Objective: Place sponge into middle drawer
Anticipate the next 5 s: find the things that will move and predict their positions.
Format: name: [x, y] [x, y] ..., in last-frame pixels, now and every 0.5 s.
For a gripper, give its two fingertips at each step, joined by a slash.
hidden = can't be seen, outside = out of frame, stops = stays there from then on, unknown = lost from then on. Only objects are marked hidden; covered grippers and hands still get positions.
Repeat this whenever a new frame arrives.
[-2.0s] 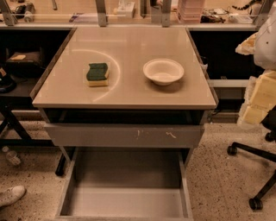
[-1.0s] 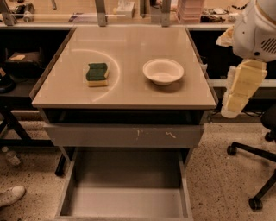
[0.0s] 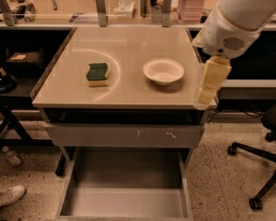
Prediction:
robot gripper: [201, 107]/[193, 44] [176, 104]/[175, 47] [159, 102]/[160, 49] [143, 99]/[144, 47] [127, 97]/[129, 46] [118, 84]/[121, 40] [115, 80]/[119, 38] [109, 78]/[113, 39] [104, 78]/[108, 41] [101, 80]/[104, 44] [100, 83]/[102, 50]

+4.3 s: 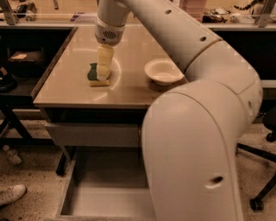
green and yellow sponge: [98, 75] [98, 75] [98, 75] [98, 74] [97, 73] [96, 73] [100, 69] [107, 72] [109, 79] [109, 82] [110, 82]
robot gripper: [102, 79]/[105, 42] [101, 82]/[103, 48] [100, 86]/[101, 53] [98, 87]/[99, 59] [97, 84]/[97, 65] [96, 84]/[97, 65] [100, 80]/[101, 61] [106, 83]/[109, 65] [108, 91]/[111, 72] [108, 94]/[111, 74] [108, 96]/[113, 75]

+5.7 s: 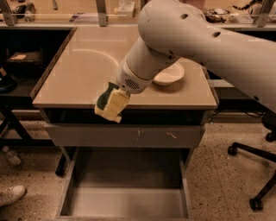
green and yellow sponge: [110, 102] [110, 106] [109, 131] [109, 157] [111, 170] [112, 181] [111, 186] [108, 188] [107, 190] [108, 188] [108, 184]
robot gripper: [107, 118]/[112, 94] [107, 122]/[111, 98] [105, 146]/[110, 123] [104, 171]/[110, 149] [105, 184]/[112, 162] [106, 194]/[112, 173] [105, 198]/[112, 178] [102, 199]/[109, 181] [100, 201]/[107, 183] [101, 198]/[108, 181] [101, 194]/[108, 177]

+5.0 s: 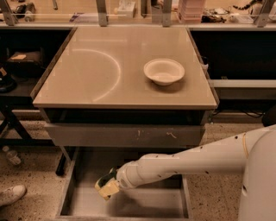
green and yellow sponge: [108, 184] [109, 183] [110, 182] [111, 182] [111, 182] [112, 181] [119, 180] stops
robot gripper: [101, 194]/[108, 177] [102, 193]/[109, 177] [104, 191]/[110, 176] [104, 190]/[111, 176] [104, 190]/[111, 176] [104, 190]/[111, 175] [102, 194]/[112, 170] [103, 194]/[114, 170] [106, 193]/[120, 170] [116, 189]/[135, 169] [132, 189]/[154, 171]

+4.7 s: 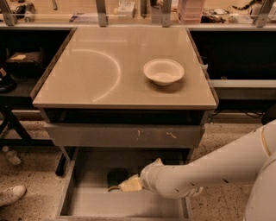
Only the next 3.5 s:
robot gripper: [119, 187]/[140, 168] [138, 190]/[161, 172] [157, 192]/[182, 176] [183, 201]/[212, 188] [198, 208]/[230, 199] [199, 207]/[232, 199] outside outside

